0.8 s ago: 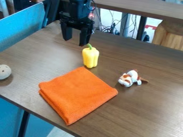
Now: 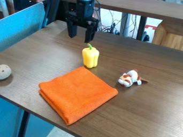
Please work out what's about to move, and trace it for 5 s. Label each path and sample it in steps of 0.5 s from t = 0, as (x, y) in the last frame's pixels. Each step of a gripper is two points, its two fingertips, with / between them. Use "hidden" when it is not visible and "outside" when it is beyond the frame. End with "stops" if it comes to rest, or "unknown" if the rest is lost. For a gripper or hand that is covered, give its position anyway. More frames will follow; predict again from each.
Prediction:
yellow bell pepper: (91, 57) (91, 57) (91, 57) (91, 57) (91, 57) (91, 59) (79, 52) (40, 43) (6, 46) (5, 48) (15, 48)
black robot gripper: (72, 37)/(88, 42) (75, 38)/(91, 43) (78, 40)/(94, 44) (82, 45)/(96, 50) (85, 49)/(97, 53) (87, 50)/(94, 53) (76, 43)/(80, 45) (36, 34)/(41, 35) (4, 35)/(7, 37) (1, 39)/(4, 40) (9, 40)/(14, 40)

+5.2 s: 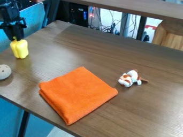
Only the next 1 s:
black robot gripper: (13, 40)/(19, 40) (6, 35)/(21, 36) (35, 21)/(50, 28)

